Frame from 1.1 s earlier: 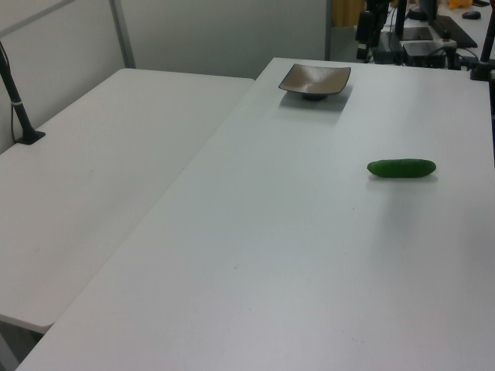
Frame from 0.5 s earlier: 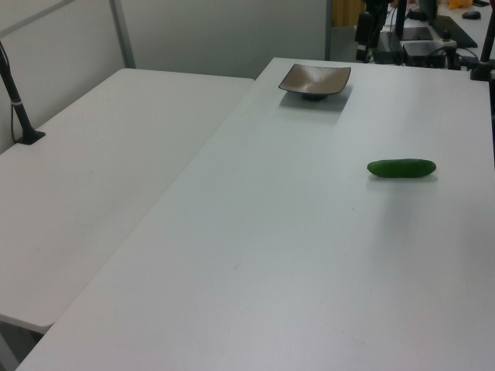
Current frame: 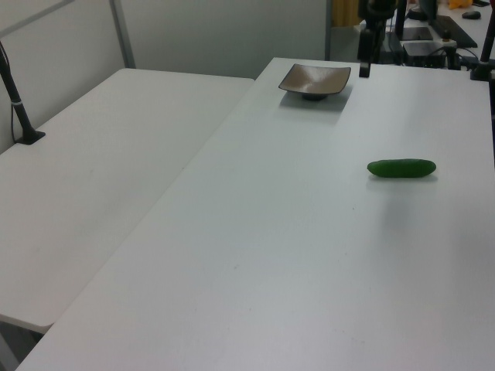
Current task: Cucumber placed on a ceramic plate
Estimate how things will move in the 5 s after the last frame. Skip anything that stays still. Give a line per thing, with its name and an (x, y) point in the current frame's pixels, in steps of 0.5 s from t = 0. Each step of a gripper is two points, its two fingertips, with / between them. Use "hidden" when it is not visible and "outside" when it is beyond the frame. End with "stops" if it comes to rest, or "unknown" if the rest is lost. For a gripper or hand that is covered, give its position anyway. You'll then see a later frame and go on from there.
green cucumber: (401, 169) (401, 169) (401, 169) (401, 169) (401, 169) (401, 169) (402, 169) (403, 159) (399, 121) (392, 79) (380, 74)
gripper: (374, 64)/(365, 78) (388, 97)/(388, 112) (408, 128)/(410, 143) (401, 143)/(402, 161) (397, 157)/(398, 176) (401, 160)/(402, 179) (403, 167)/(403, 177) (406, 162)/(407, 171) (399, 119)/(398, 126) (395, 83)/(395, 89) (382, 75)/(383, 81)

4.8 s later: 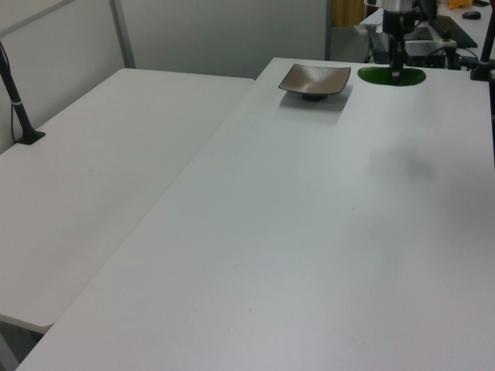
green cucumber: (391, 77) (362, 69) (333, 60) (314, 58) (311, 67) (309, 78) stops
gripper: (394, 80)/(395, 85) (362, 72)/(362, 78) (334, 61)/(332, 68) (316, 58)/(312, 66) (313, 68)/(309, 76) (315, 64)/(310, 75) (316, 50)/(307, 68) (322, 26)/(313, 45) (356, 18)/(351, 28) (391, 18)/(383, 24) (398, 34)/(391, 44)

